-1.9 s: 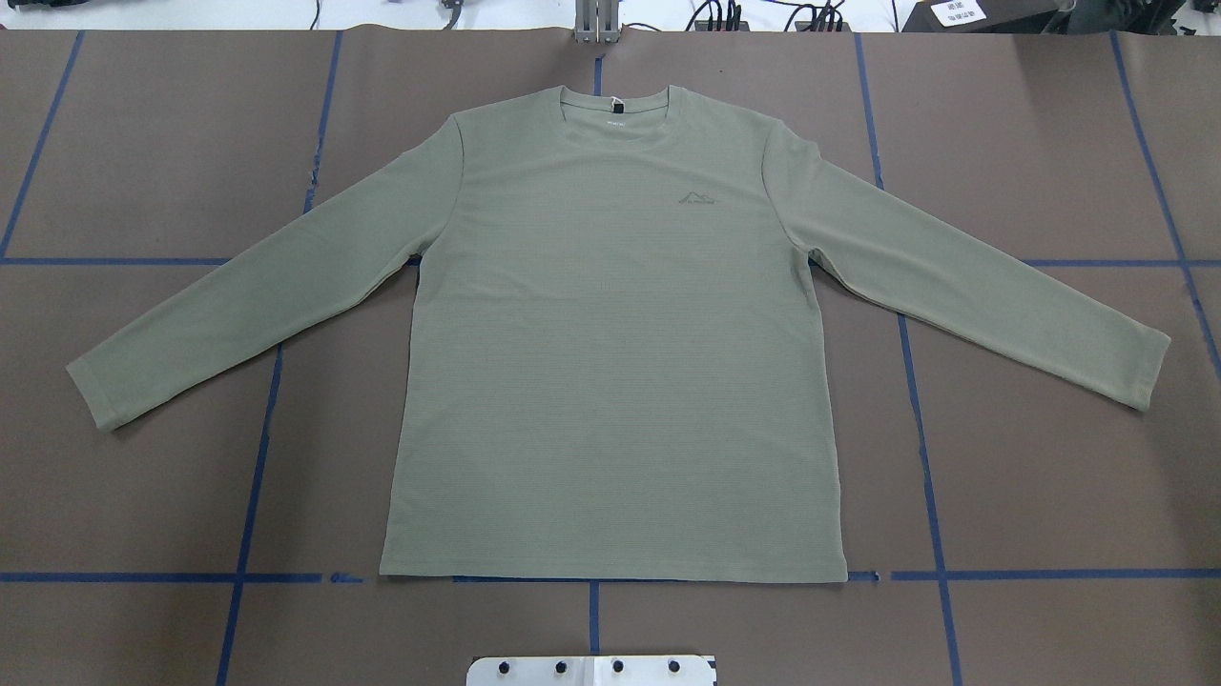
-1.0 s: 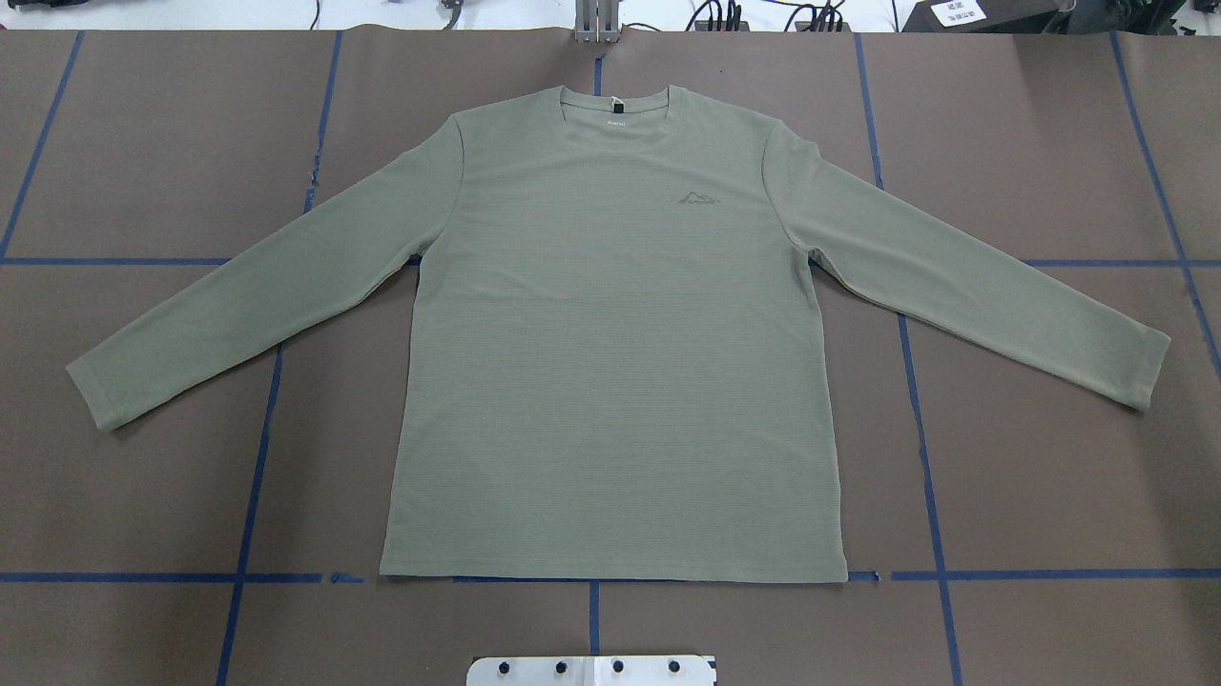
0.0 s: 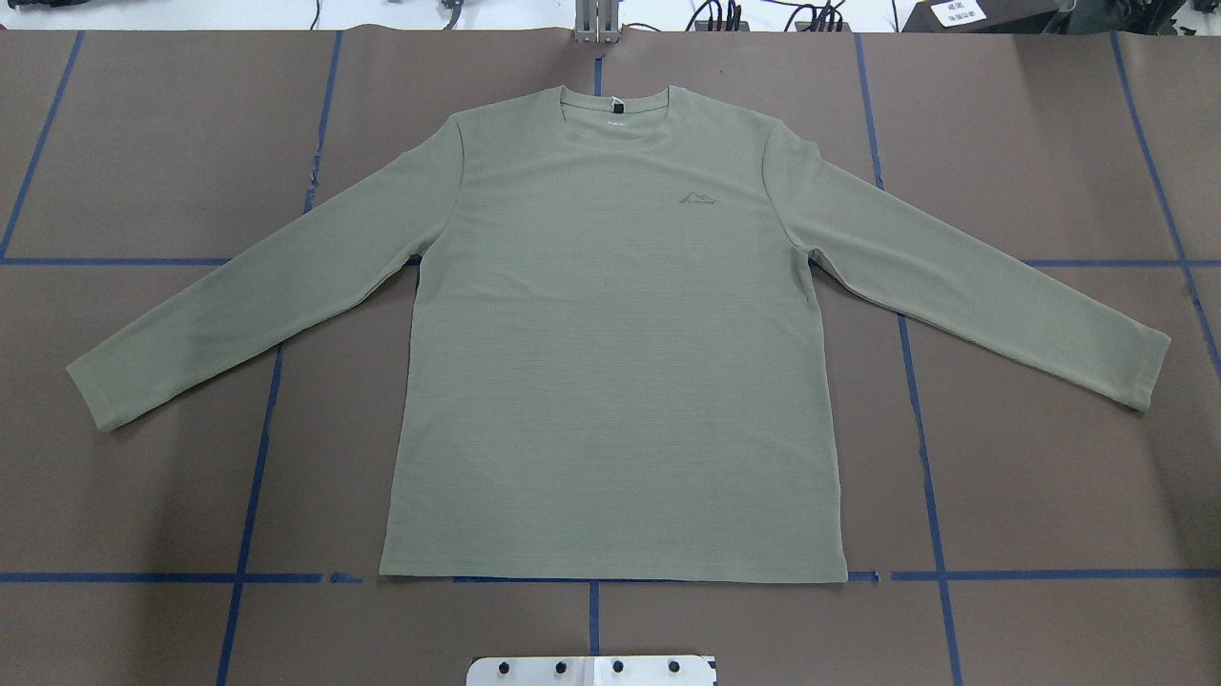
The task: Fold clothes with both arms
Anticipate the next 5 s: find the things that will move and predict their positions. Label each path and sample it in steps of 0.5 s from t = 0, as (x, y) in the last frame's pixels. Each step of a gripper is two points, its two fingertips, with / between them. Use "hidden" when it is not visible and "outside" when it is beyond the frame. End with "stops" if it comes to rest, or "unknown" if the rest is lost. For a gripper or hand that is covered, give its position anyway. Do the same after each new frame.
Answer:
robot's right gripper: outside (1177, 319)/outside (1147, 327)/(1190, 327) (1135, 324)/(1176, 324) (1132, 328)/(1173, 327) (1133, 337)/(1172, 336) (1137, 341)/(1167, 340) (1144, 338)/(1150, 338) (1137, 322)/(1138, 322) (1110, 271)/(1112, 271) (968, 165)/(970, 166)

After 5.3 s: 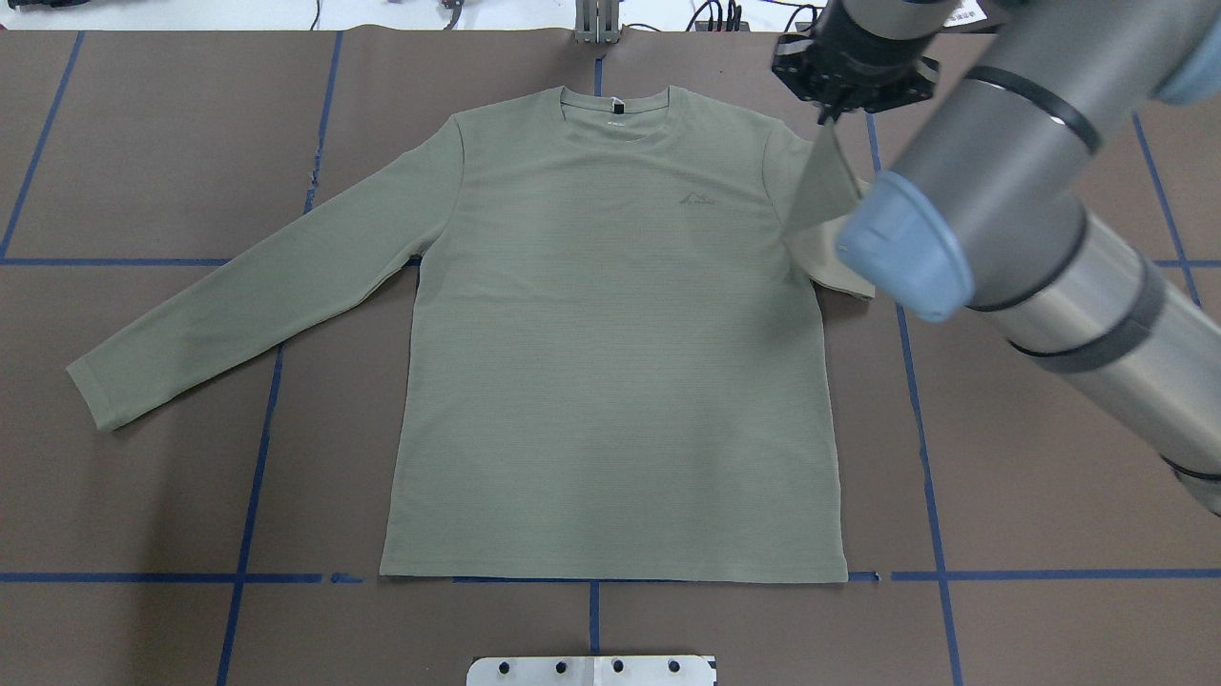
robot's left gripper: outside outside outside outside outside outside outside (19, 314)/(74, 356) (62, 374)/(115, 418) (89, 401)/(129, 437) (112, 417)/(114, 419)
robot's right gripper: (823, 117)/(825, 118) (582, 126)/(584, 126) (490, 183)/(491, 183) (455, 180)/(461, 183) (401, 147)/(449, 170) (435, 86)/(514, 115) (622, 59)/(707, 76) (885, 114)/(972, 112) (1059, 177)/(1146, 162) (1080, 186)/(1167, 171) (1080, 186)/(1168, 170)

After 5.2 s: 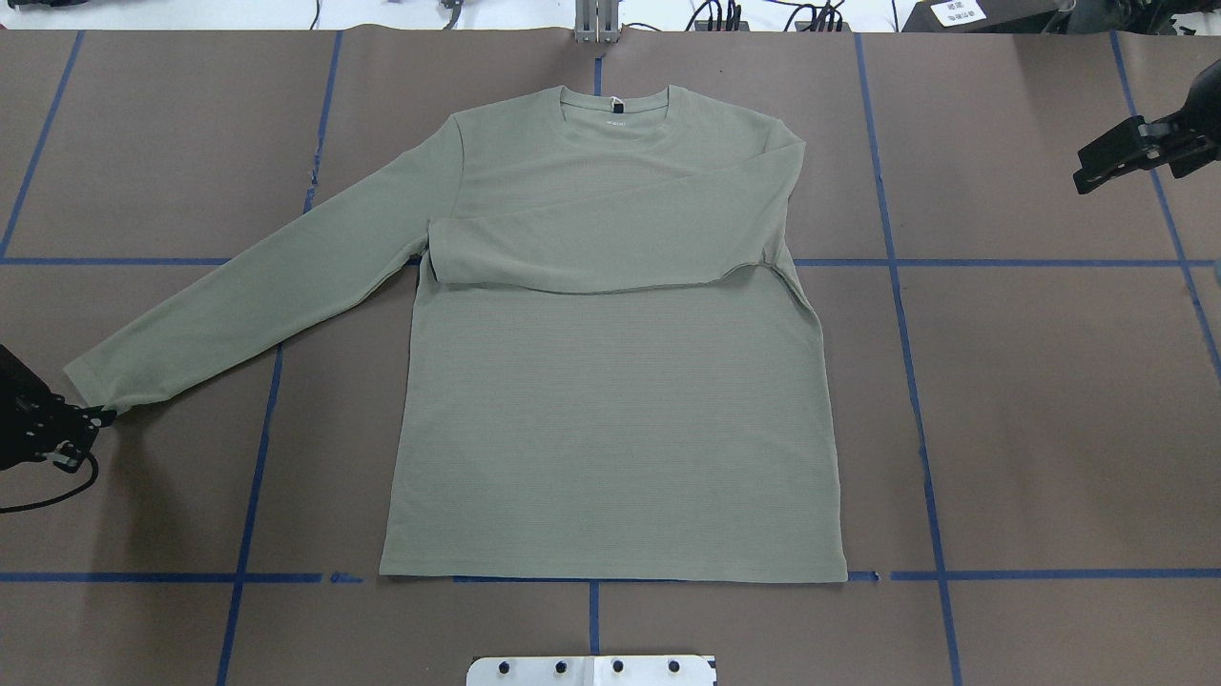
green long-sleeve shirt: (568, 337) (580, 336) (599, 337) (605, 340) (611, 342) stops
robot's left gripper: (115, 413)/(116, 414) (176, 352)/(177, 353) (337, 236)/(338, 237) (531, 146)/(533, 147) (667, 175)/(669, 175) (720, 270)/(722, 271) (742, 287)/(764, 302) (710, 269)/(774, 308) (567, 223)/(630, 262) (403, 196)/(460, 243) (368, 202)/(421, 250)
robot's right gripper: (1081, 186)/(1168, 171) (1097, 199)/(1184, 186) (1137, 203)/outside (1147, 199)/outside (1151, 195)/outside (1153, 195)/outside (1150, 192)/outside (1105, 185)/(1189, 172) (904, 202)/(981, 194) (750, 249)/(830, 243) (659, 275)/(719, 268)

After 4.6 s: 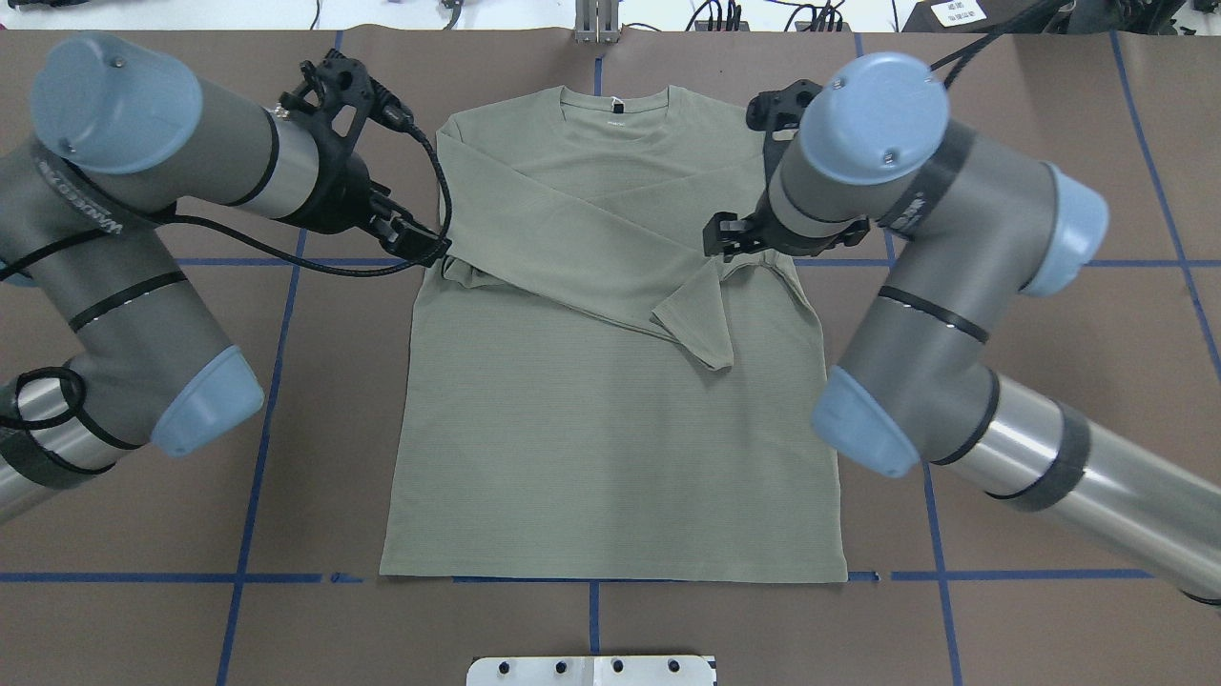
robot's left gripper: (390, 198)/(446, 246) (367, 203)/(420, 251) (362, 206)/(415, 254) (361, 209)/(413, 257) (360, 209)/(412, 257) (361, 211)/(413, 258) (364, 214)/(417, 261) (369, 214)/(422, 260) (369, 214)/(422, 260) (366, 215)/(420, 260) (353, 267)/(418, 298)
robot's right gripper: (729, 254)/(806, 248) (654, 280)/(707, 274) (643, 300)/(684, 294) (644, 305)/(678, 300) (646, 305)/(669, 301) (665, 300)/(665, 300) (728, 295)/(728, 295) (783, 279)/(784, 279) (793, 265)/(795, 265) (738, 273)/(792, 256) (751, 331)/(830, 337)

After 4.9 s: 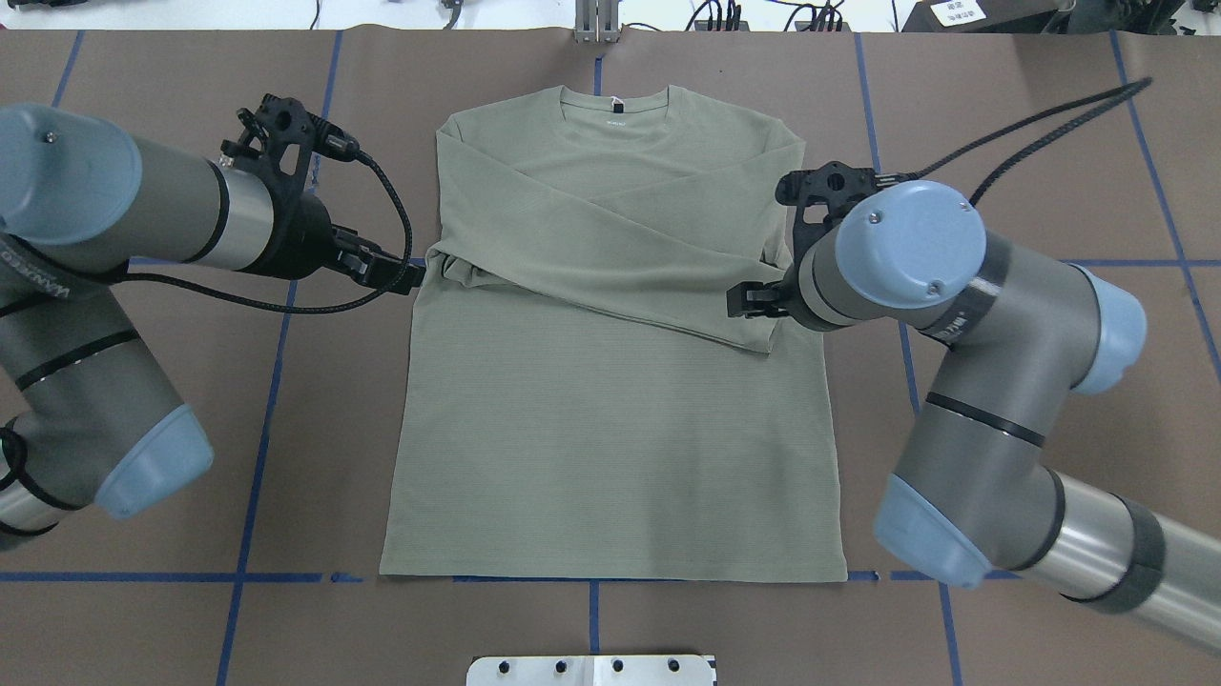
robot's left gripper: (357, 244)/(419, 278) (333, 354)/(403, 374) (374, 507)/(429, 498) (381, 559)/(428, 546) (370, 563)/(416, 551) (374, 566)/(415, 555) (376, 570)/(417, 560) (390, 567)/(405, 563) (394, 565)/(397, 565) (401, 559)/(404, 558) (417, 551)/(420, 550)
robot's right gripper: (748, 311)/(827, 309) (748, 406)/(824, 427) (781, 492)/(853, 522) (785, 494)/(858, 526) (785, 494)/(859, 525) (786, 493)/(859, 525) (786, 493)/(859, 525) (786, 494)/(859, 526) (786, 495)/(859, 526) (808, 494)/(876, 527) (810, 510)/(858, 542)

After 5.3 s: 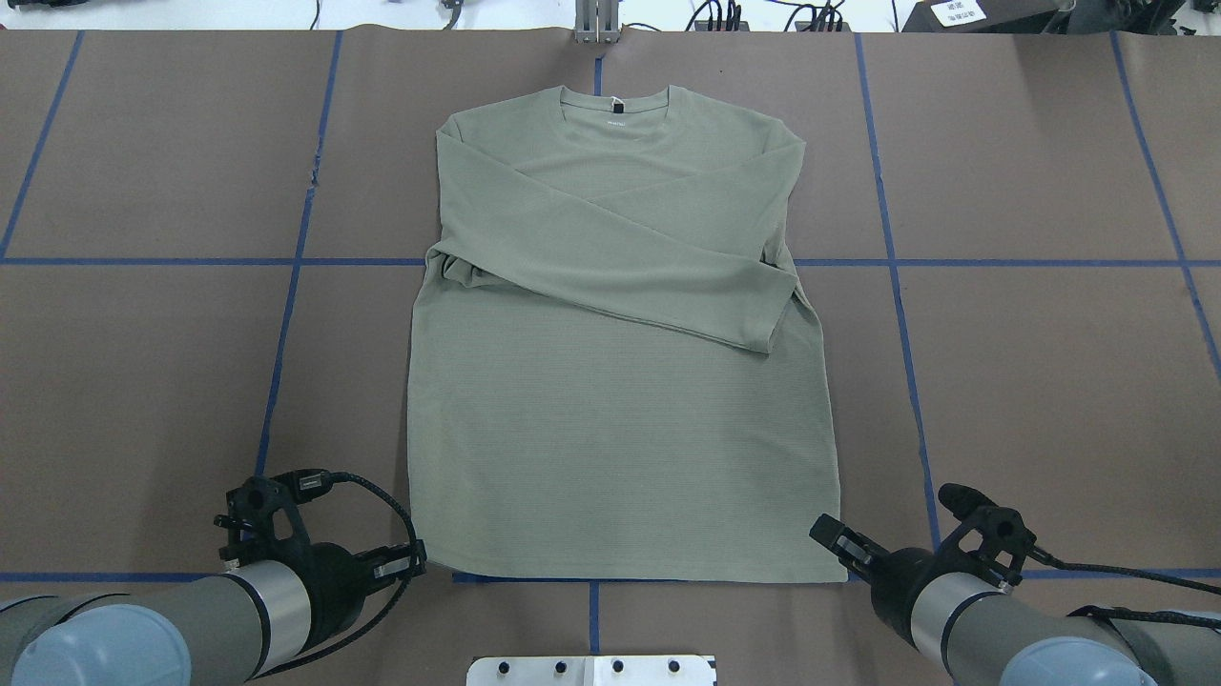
green long-sleeve shirt: (620, 343) (620, 343) (620, 343) (620, 343) (620, 343) (621, 343) (622, 380) (622, 447) (629, 389) (631, 342) (630, 324)
robot's left gripper: (420, 548)/(423, 547) (420, 546)/(422, 545) (419, 544)/(421, 543) (419, 544)/(421, 543) (419, 543)/(421, 543) (419, 544)/(421, 544) (376, 563)/(379, 563) (314, 630)/(317, 629) (410, 436)/(413, 436) (416, 255)/(419, 255) (444, 203)/(446, 203)
robot's right gripper: (816, 525)/(858, 555) (822, 538)/(864, 568) (817, 547)/(859, 575) (816, 552)/(851, 575) (822, 556)/(848, 572) (832, 560)/(834, 562) (876, 619)/(879, 620) (916, 625)/(920, 626) (855, 461)/(858, 462) (844, 291)/(847, 291) (832, 196)/(834, 197)

